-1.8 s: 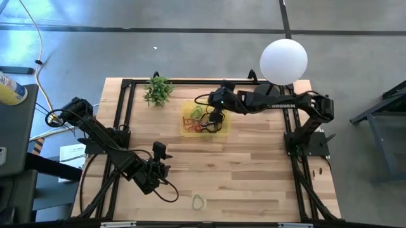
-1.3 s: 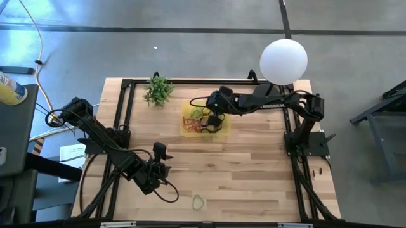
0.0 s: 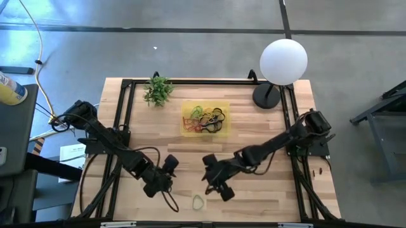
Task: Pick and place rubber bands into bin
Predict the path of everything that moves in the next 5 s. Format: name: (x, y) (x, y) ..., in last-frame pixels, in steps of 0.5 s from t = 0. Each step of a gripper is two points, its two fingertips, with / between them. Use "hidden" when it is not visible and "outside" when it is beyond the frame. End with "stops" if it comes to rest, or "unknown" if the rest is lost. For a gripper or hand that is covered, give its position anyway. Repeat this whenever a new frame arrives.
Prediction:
light green rubber band: (198, 203) (198, 203) (198, 203) (198, 203) (198, 203) (198, 202) (198, 197) (197, 171) (197, 132) (197, 121) (196, 116)
robot's left gripper: (176, 177)/(172, 183) (164, 174)/(160, 180) (162, 172)/(159, 178) (162, 172)/(159, 178) (162, 172)/(159, 178) (162, 172)/(159, 178) (162, 172)/(159, 178) (163, 170)/(161, 176) (165, 169)/(162, 175) (166, 167)/(164, 173) (167, 166)/(165, 172)
robot's right gripper: (206, 190)/(201, 181) (199, 199)/(196, 192) (197, 201)/(194, 194) (196, 199)/(194, 192) (198, 198)/(196, 192) (197, 195)/(197, 194) (195, 191)/(195, 191) (195, 166)/(195, 166) (199, 124)/(199, 124) (202, 106)/(202, 106) (202, 113)/(203, 108)

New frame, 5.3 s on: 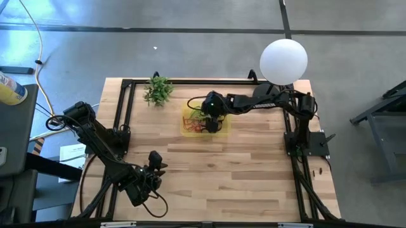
robot's left gripper: (167, 166)/(165, 171) (175, 173)/(173, 178) (191, 158)/(189, 163) (201, 130)/(199, 137) (182, 118)/(183, 125) (167, 119)/(168, 126) (163, 123)/(163, 130) (163, 126)/(163, 133) (160, 131)/(160, 138) (161, 134)/(160, 140) (160, 128)/(161, 134)
robot's right gripper: (203, 118)/(205, 109) (201, 122)/(202, 113) (207, 134)/(204, 123) (224, 126)/(224, 114) (250, 128)/(250, 116) (254, 132)/(254, 119) (254, 136)/(255, 124) (258, 143)/(256, 130) (255, 139)/(255, 127) (255, 136)/(255, 124) (255, 135)/(255, 124)

